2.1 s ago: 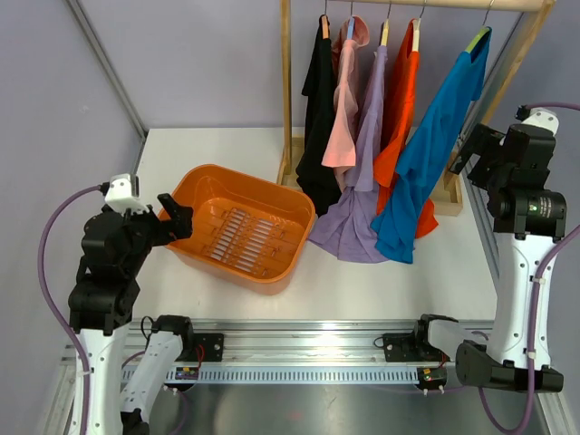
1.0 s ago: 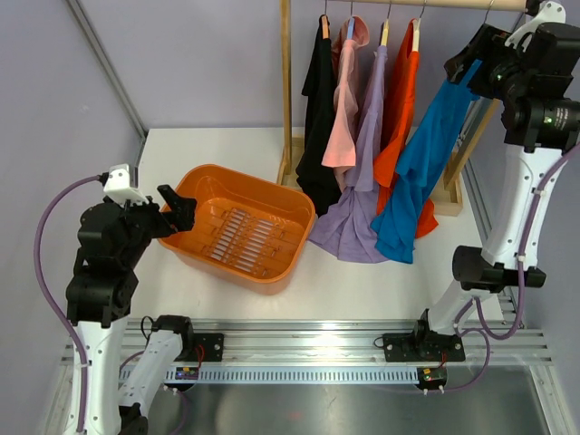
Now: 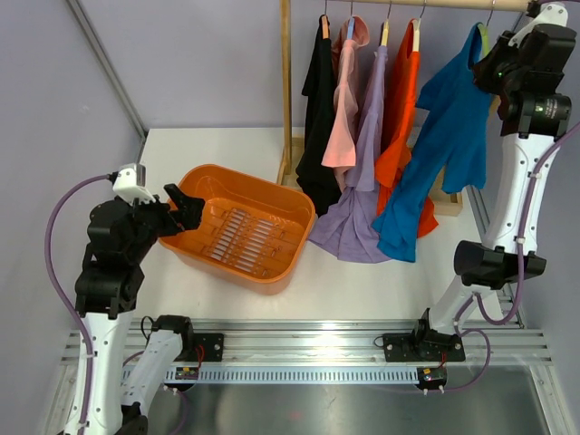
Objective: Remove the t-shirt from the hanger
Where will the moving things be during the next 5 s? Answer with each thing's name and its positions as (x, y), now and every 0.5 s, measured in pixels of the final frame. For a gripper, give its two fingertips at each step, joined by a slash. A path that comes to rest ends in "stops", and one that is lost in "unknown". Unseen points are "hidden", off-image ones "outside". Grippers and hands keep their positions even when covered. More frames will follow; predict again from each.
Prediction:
blue t-shirt: (437, 145) (450, 140) (449, 141) (442, 192) (443, 193) (421, 172) (379, 203) (366, 229) (369, 239) (368, 251) (367, 260)
green hanger: (483, 45) (498, 48) (482, 60) (451, 122) (455, 129) (430, 99) (388, 126) (378, 154) (371, 168) (358, 188) (346, 202)
robot's left gripper: (171, 205)/(203, 199) (195, 190)/(222, 191) (201, 188)/(225, 189) (235, 195)/(256, 199) (257, 191)/(278, 197) (254, 174)/(276, 180) (239, 157)/(257, 165) (303, 176)/(326, 177) (311, 162)/(337, 161) (262, 152)/(288, 193) (298, 177)/(303, 217)
robot's right gripper: (478, 68)/(483, 69) (493, 70)/(498, 71) (487, 67)/(492, 67) (452, 163)/(457, 161) (475, 160)/(481, 160) (451, 150)/(457, 146) (421, 175)/(424, 170) (409, 188)/(411, 185) (406, 195)/(408, 193) (391, 214)/(392, 211) (384, 219)/(385, 215)

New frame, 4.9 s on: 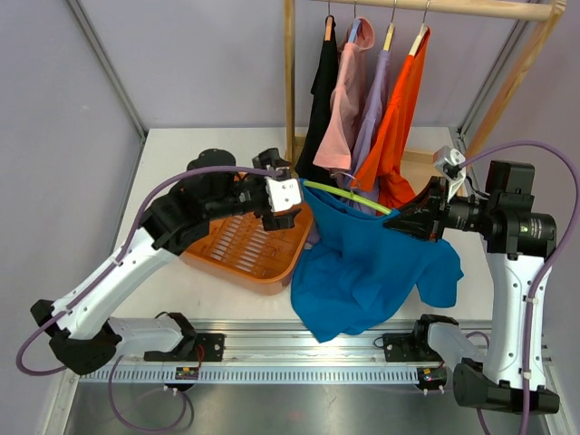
blue t-shirt: (367, 261) (366, 258) (364, 257) (362, 254) (361, 240) (369, 227) (372, 227) (373, 228) (373, 227) (372, 222) (367, 233)
green hanger: (347, 205) (344, 201) (341, 201) (342, 202) (344, 187) (365, 170) (373, 163) (378, 163) (379, 164) (379, 166) (375, 175)
robot's left gripper: (292, 167)/(302, 209) (297, 172)/(301, 206) (305, 184)/(306, 196) (307, 196)/(308, 199) (307, 190)/(308, 193) (335, 184)/(336, 186) (339, 185)/(341, 186) (346, 188)/(348, 189) (347, 189)/(350, 191) (344, 188)/(346, 190) (337, 194)/(339, 196)
robot's right gripper: (384, 221)/(385, 218) (381, 213)/(381, 209) (377, 213)/(377, 208) (377, 207)/(377, 204) (382, 176)/(395, 156) (400, 161)/(424, 145) (409, 161)/(434, 151) (402, 158)/(420, 156) (416, 152)/(416, 152) (408, 135)/(408, 135) (379, 175)/(382, 171)

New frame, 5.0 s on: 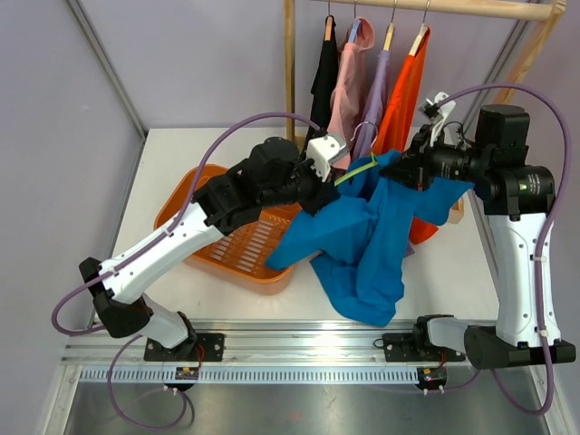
blue t-shirt: (367, 233) (364, 241) (361, 241) (361, 243) (363, 248) (366, 248) (369, 244) (370, 243) (371, 243) (366, 240) (365, 238)
green hanger: (375, 175) (368, 198) (361, 202) (361, 202) (366, 206) (371, 207) (372, 200) (372, 196) (372, 196) (372, 204) (368, 205)
robot's left gripper: (338, 193)/(340, 195) (328, 207)/(330, 209) (318, 203)/(319, 206) (318, 196)/(319, 199) (322, 192)/(323, 197) (309, 158)/(334, 190) (297, 168)/(321, 170) (314, 181)/(337, 180) (320, 174)/(320, 174) (265, 167)/(265, 167) (259, 173)/(259, 173)
robot's right gripper: (380, 172)/(382, 169) (386, 189)/(393, 161) (370, 201)/(372, 173) (363, 203)/(363, 196) (367, 206)/(367, 202) (375, 212)/(376, 208) (377, 199)/(380, 195) (377, 195)/(380, 192) (377, 194)/(380, 191) (382, 204)/(384, 200) (375, 203)/(378, 198)

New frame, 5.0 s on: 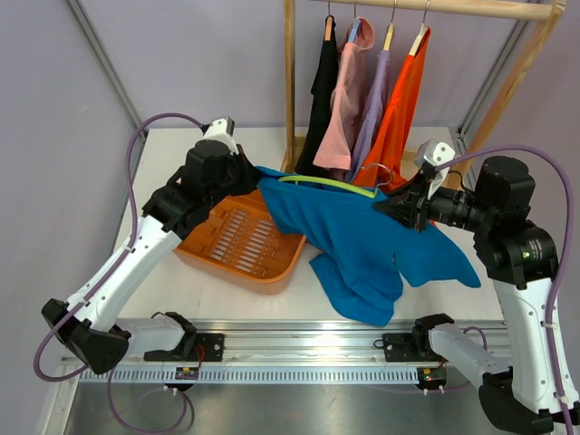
blue t-shirt: (365, 238) (365, 237) (365, 232) (373, 245) (373, 250) (373, 250) (366, 249) (363, 246) (364, 242) (363, 239) (358, 242)
green hanger: (368, 205) (366, 191) (371, 172) (362, 199) (355, 214) (355, 215) (350, 212) (350, 207) (354, 199) (352, 194) (306, 200)
robot's left gripper: (259, 173)/(259, 173) (266, 178)/(266, 178) (268, 177)/(281, 178) (247, 155)/(268, 186) (306, 189)/(309, 223) (317, 210)/(317, 211) (314, 202)/(315, 205) (319, 204)/(320, 205) (332, 197)/(333, 198) (328, 197)/(329, 198) (266, 200)/(268, 202)
robot's right gripper: (375, 203)/(378, 198) (376, 187)/(379, 183) (378, 167)/(382, 163) (368, 190)/(370, 185) (360, 207)/(360, 202) (358, 208)/(358, 203) (356, 195)/(362, 178) (369, 190)/(385, 170) (377, 199)/(397, 192) (385, 183)/(385, 183) (413, 168)/(413, 168)

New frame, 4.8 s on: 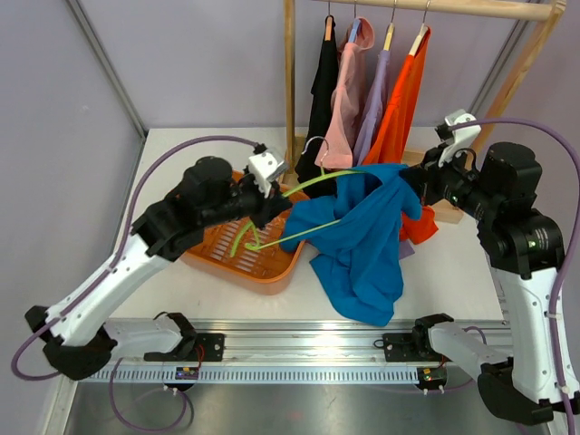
blue t-shirt: (358, 239) (358, 246) (356, 255) stops
green hanger: (321, 199) (276, 200) (274, 203) (294, 219) (307, 229) (317, 232) (326, 235) (349, 229) (373, 186) (417, 144) (470, 135)
robot's left gripper: (290, 201)/(291, 202) (232, 204)/(233, 206) (237, 200)/(238, 202) (260, 211)/(261, 213) (280, 223)/(280, 225) (290, 217)/(291, 219) (294, 210)/(294, 217) (246, 169)/(272, 207) (200, 166)/(239, 186) (203, 180)/(240, 196) (211, 180)/(247, 197)
robot's right gripper: (402, 170)/(402, 170) (426, 173)/(426, 173) (402, 225)/(402, 225) (395, 235)/(406, 210) (370, 246)/(370, 214) (363, 241)/(362, 224) (363, 236)/(363, 232) (378, 237)/(380, 233) (393, 201)/(396, 197) (440, 158)/(445, 156) (494, 152)/(500, 152)

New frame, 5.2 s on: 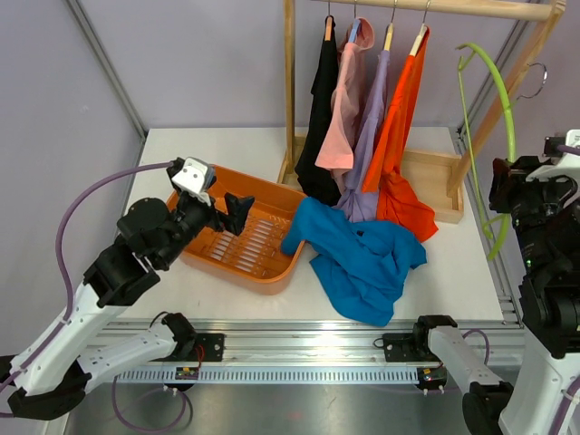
blue t-shirt: (356, 259) (356, 259) (356, 259) (356, 259) (356, 259) (356, 259) (356, 259) (356, 261) (360, 257) (318, 249) (253, 224)
green hanger: (489, 139) (486, 105) (491, 78) (496, 73) (495, 73) (494, 74) (492, 75) (507, 83) (501, 78) (508, 74) (503, 73)
robot's left gripper: (218, 179)/(254, 197) (238, 185)/(270, 205) (253, 187)/(283, 210) (267, 189)/(293, 213) (295, 202)/(314, 232) (343, 227)/(362, 259) (353, 245)/(366, 275) (355, 269)/(355, 270) (366, 245)/(366, 245) (309, 153)/(309, 153) (230, 142)/(230, 142)
robot's right gripper: (498, 157)/(505, 157) (492, 104)/(498, 105) (499, 76)/(504, 76) (500, 83)/(504, 83) (488, 85)/(530, 87) (473, 143)/(517, 142) (452, 175)/(490, 172) (442, 182)/(479, 179) (441, 182)/(478, 179) (442, 179)/(478, 177) (443, 177)/(479, 175)

